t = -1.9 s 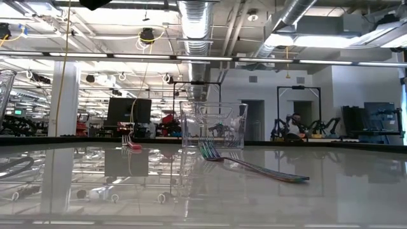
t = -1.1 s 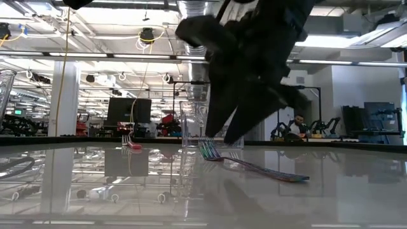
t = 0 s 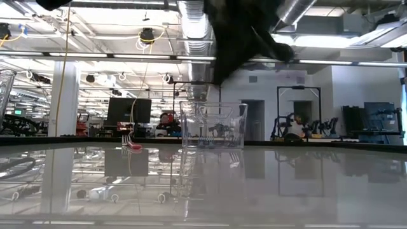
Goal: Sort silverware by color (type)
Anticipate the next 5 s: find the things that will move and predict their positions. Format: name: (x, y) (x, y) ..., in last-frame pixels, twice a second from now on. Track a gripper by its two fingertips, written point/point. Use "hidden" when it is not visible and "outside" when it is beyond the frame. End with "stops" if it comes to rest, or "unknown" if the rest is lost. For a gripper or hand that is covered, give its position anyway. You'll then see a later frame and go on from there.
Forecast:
iridescent metal fork: (233, 79) (225, 101) (218, 122) (212, 140) stops
pink-handled fork: (132, 144) (132, 144) (132, 144) (132, 144) (132, 144) (132, 144) (131, 144) (130, 137) (127, 106) (126, 87) hidden
robot's left gripper: outside outside outside (146, 11)/outside (157, 72)/(177, 57) (132, 109)/(153, 107) (123, 139)/(144, 142) (110, 155)/(116, 156) (123, 125)/(126, 125) (118, 63)/(120, 61) outside
robot's right gripper: (217, 95)/(218, 95) (207, 76)/(207, 76) (210, 102)/(213, 103) (219, 92)/(224, 94) (265, 43)/(267, 48) (329, 38)/(330, 48) (339, 45)/(343, 57) (338, 53)/(343, 63) (328, 54)/(334, 65) (305, 33)/(309, 46) (284, 41)/(287, 52)

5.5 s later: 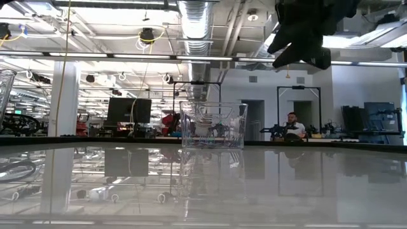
robot's left gripper: outside outside outside outside outside (93, 6)/(93, 6) (103, 42)/(103, 42) (101, 49)/(101, 49) (96, 76)/(96, 76) stops
robot's right gripper: (267, 51)/(272, 64) (250, 24)/(257, 42) outside outside outside (304, 12)/(304, 12) (320, 45)/(320, 46) (319, 67)/(318, 69) stops

